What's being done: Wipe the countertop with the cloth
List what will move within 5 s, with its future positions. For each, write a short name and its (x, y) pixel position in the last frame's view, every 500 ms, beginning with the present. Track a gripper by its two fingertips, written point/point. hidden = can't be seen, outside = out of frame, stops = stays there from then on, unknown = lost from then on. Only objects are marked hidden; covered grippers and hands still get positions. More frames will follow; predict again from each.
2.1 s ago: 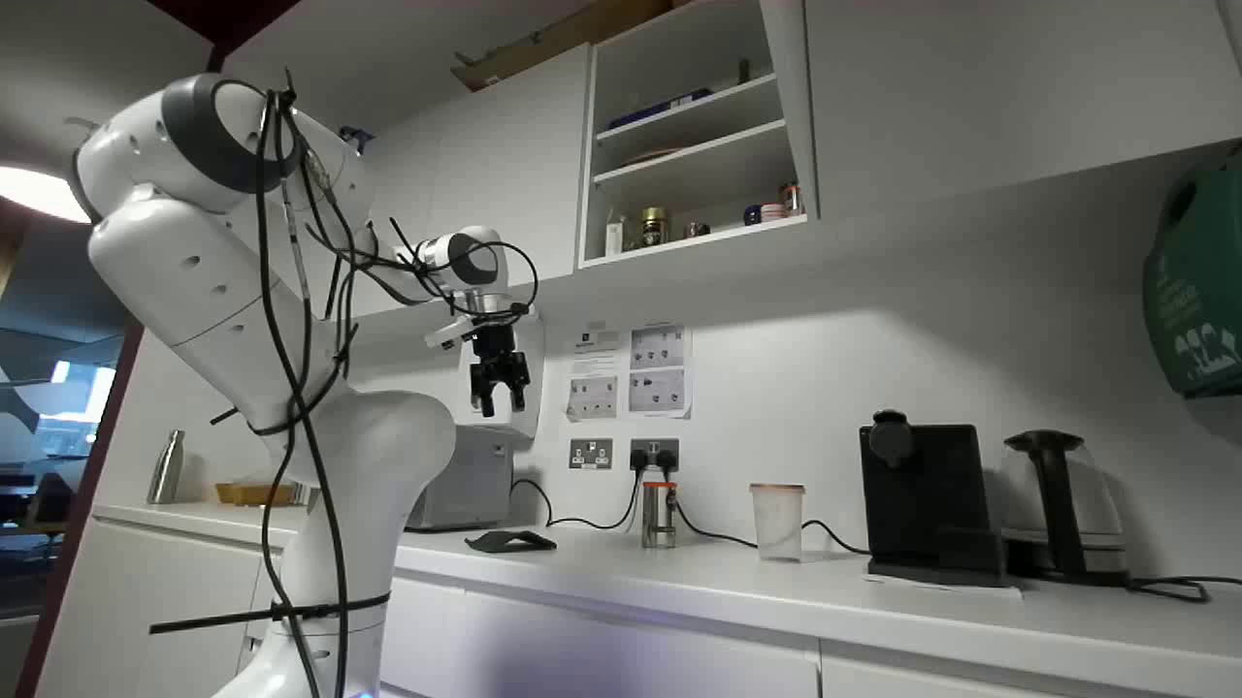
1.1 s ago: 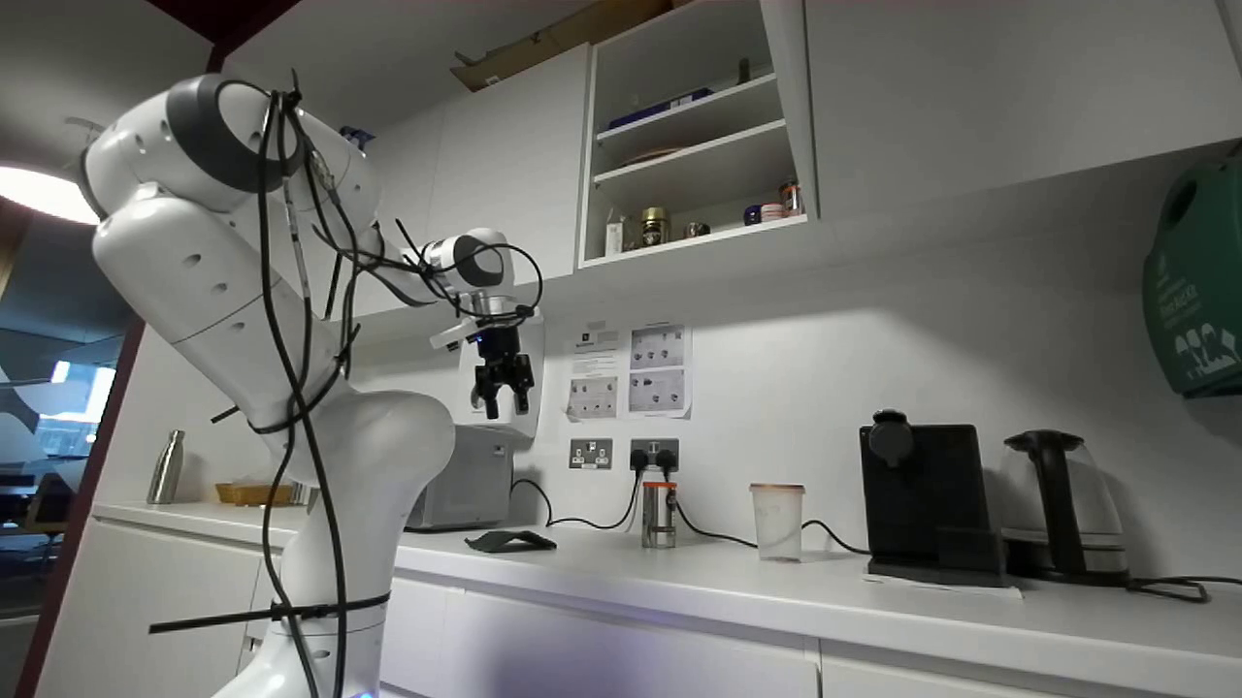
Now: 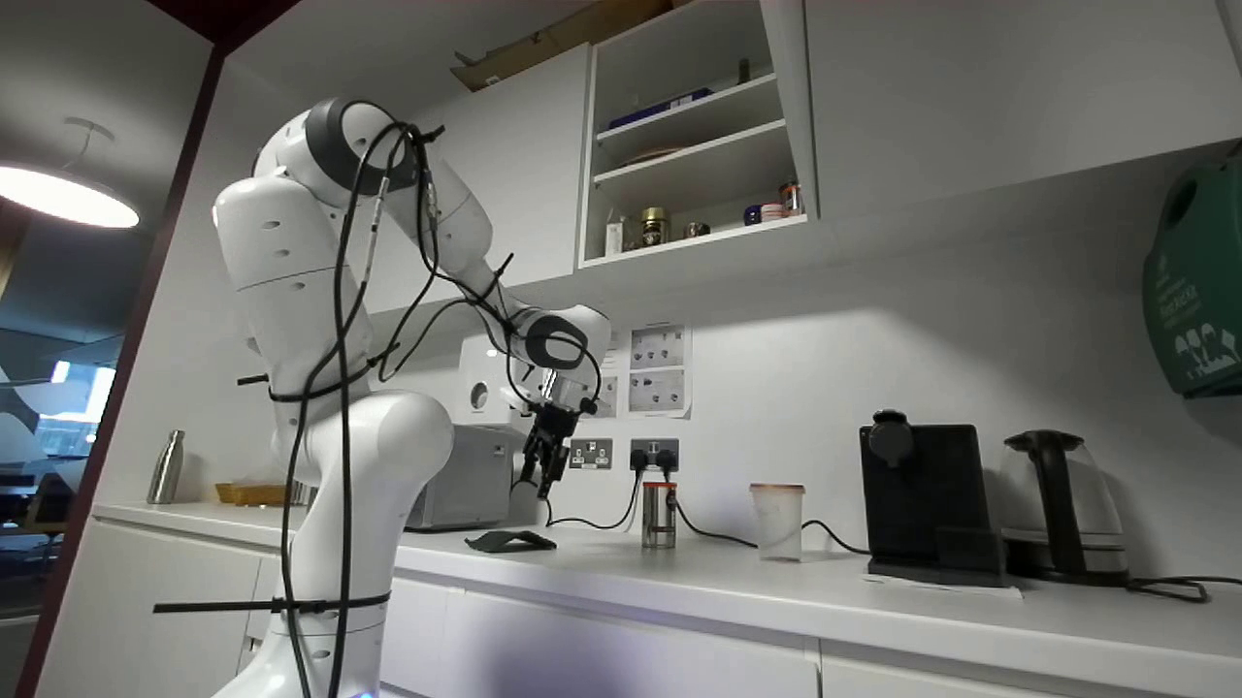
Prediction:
gripper: (541, 499)/(526, 482) (535, 520)/(523, 498) (536, 518)/(525, 492) (533, 525)/(524, 498) (522, 542)/(518, 510) (515, 546)/(513, 512) (511, 545)/(508, 512) (511, 545)/(507, 511) (518, 557)/(513, 523) (527, 550)/(520, 516) (523, 549)/(519, 527)

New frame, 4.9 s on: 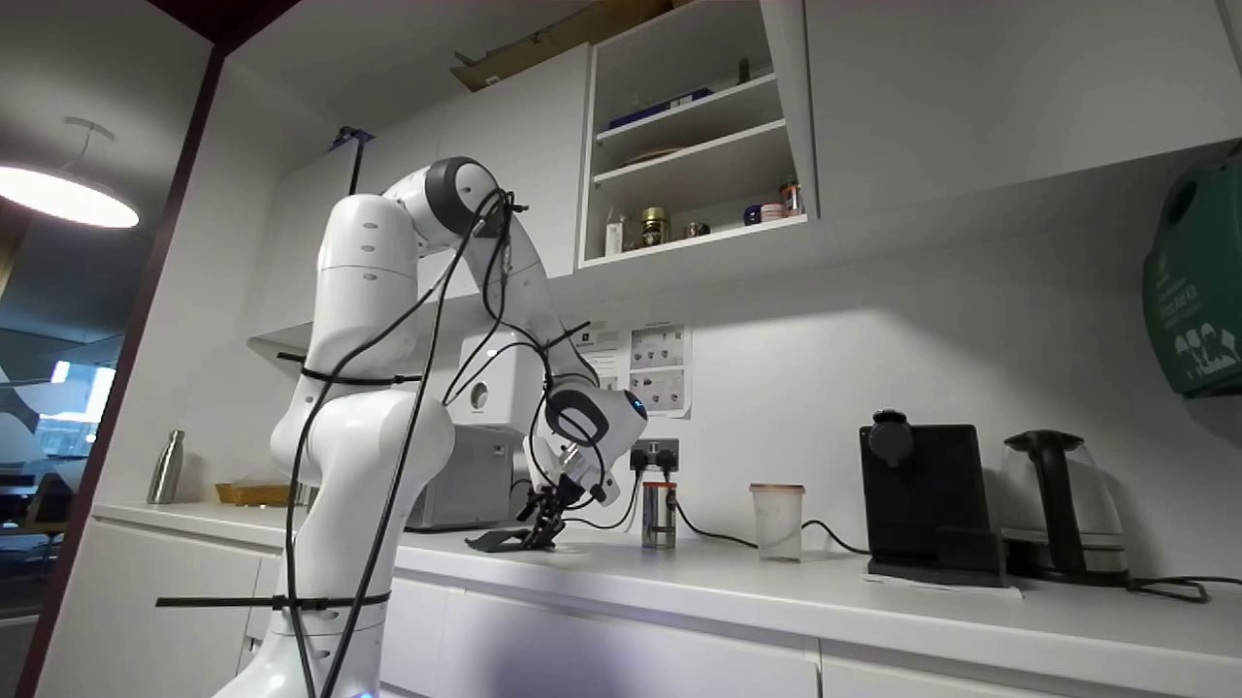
dark cloth: (510, 541) (510, 540) (521, 541) (551, 545) (608, 551) (637, 554) (584, 546) (534, 539) (528, 538) (595, 543) (578, 544)
gripper: (524, 549)/(519, 523) (521, 547)/(520, 540) (527, 548)/(526, 547) (566, 554)/(565, 553) (629, 560)/(628, 560) (656, 563)/(655, 562) (605, 555)/(604, 554) (549, 546)/(548, 545) (538, 543)/(536, 543) (617, 550)/(616, 550) (675, 563)/(675, 563)

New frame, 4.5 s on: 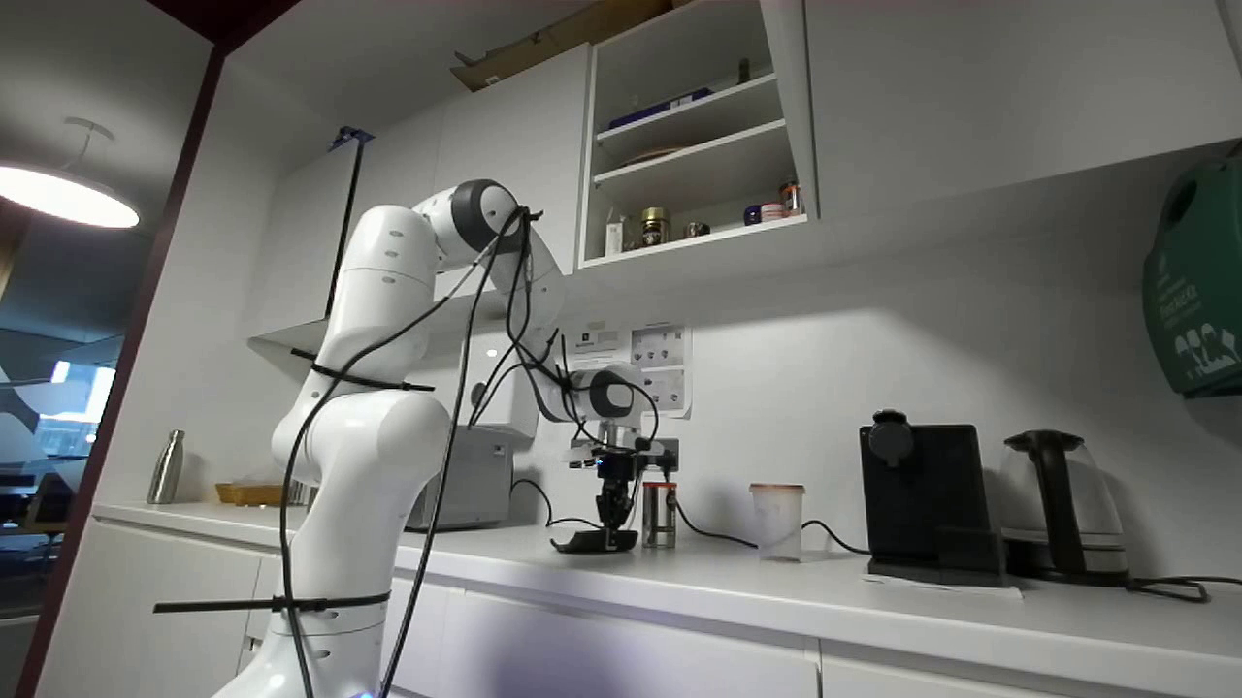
dark cloth: (596, 543) (579, 544) (563, 546) (546, 547) (532, 543) (535, 538) (540, 534) (519, 532) (497, 530) (481, 531) (480, 536)
gripper: (611, 549)/(610, 549) (675, 563)/(674, 562) (636, 562)/(635, 562) (561, 556)/(560, 556) (530, 549)/(529, 549) (555, 545)/(554, 545) (563, 540)/(561, 540) (536, 536)/(535, 536) (509, 534)/(508, 534) (495, 537)/(493, 536) (492, 544)/(491, 544)

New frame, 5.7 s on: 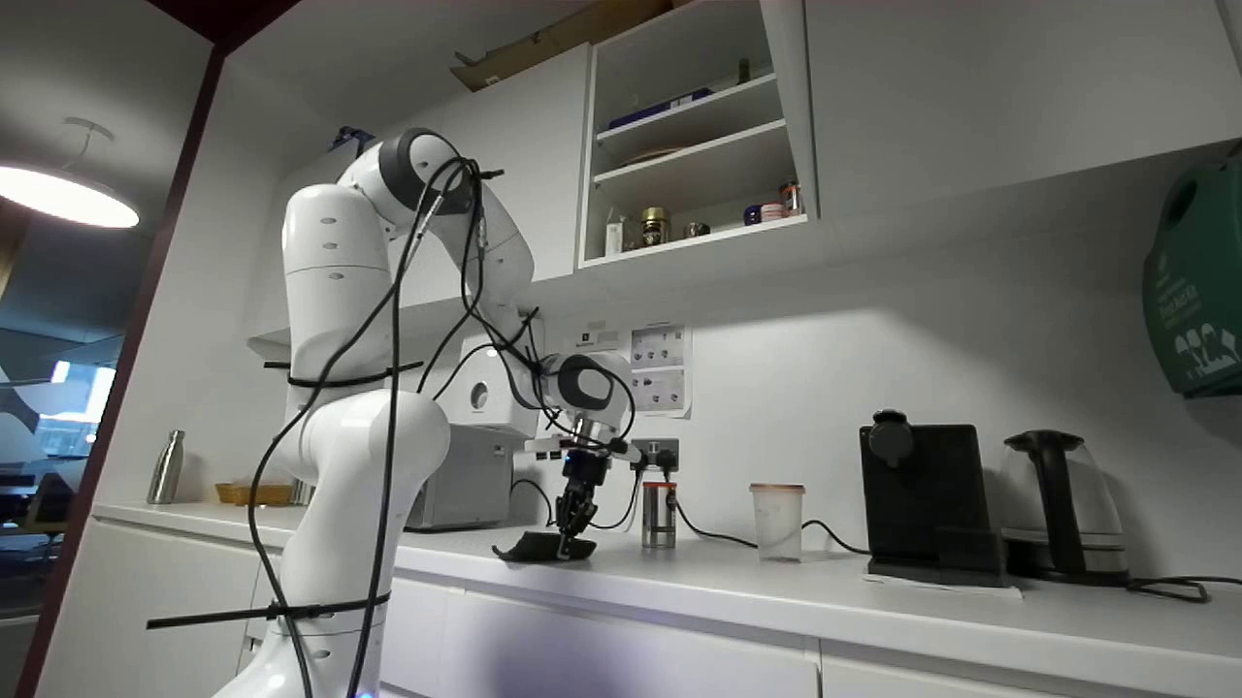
dark cloth: (545, 549) (605, 554) (621, 548) (593, 540) (556, 534) (521, 531) (492, 531) (484, 535) (518, 543) (570, 546) (564, 542)
gripper: (562, 559)/(561, 559) (622, 567)/(621, 566) (640, 556)/(640, 556) (608, 546)/(607, 546) (570, 537)/(569, 537) (537, 538)/(536, 538) (508, 537)/(507, 537) (499, 542)/(497, 541) (531, 551)/(530, 551) (591, 558)/(590, 557) (585, 548)/(584, 547)

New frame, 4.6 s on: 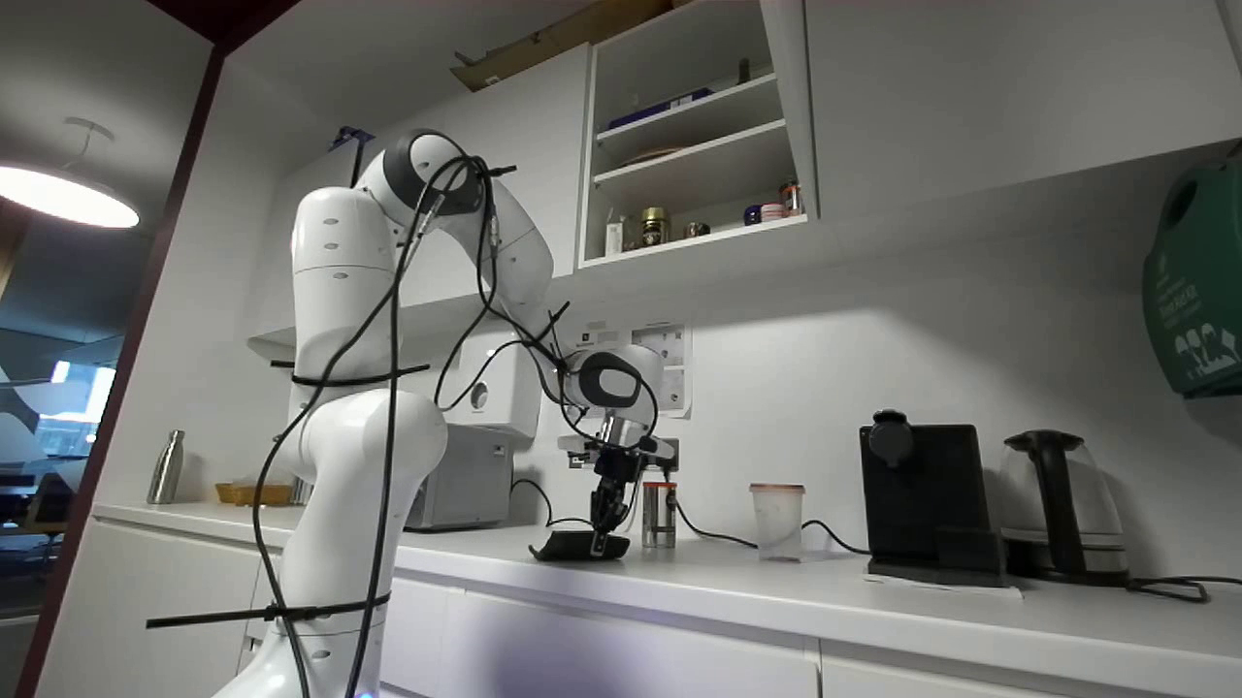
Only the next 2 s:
gripper: (596, 556)/(596, 555) (578, 547)/(577, 547) (566, 551)/(565, 551) (580, 551)/(571, 549) (604, 529)/(580, 529)

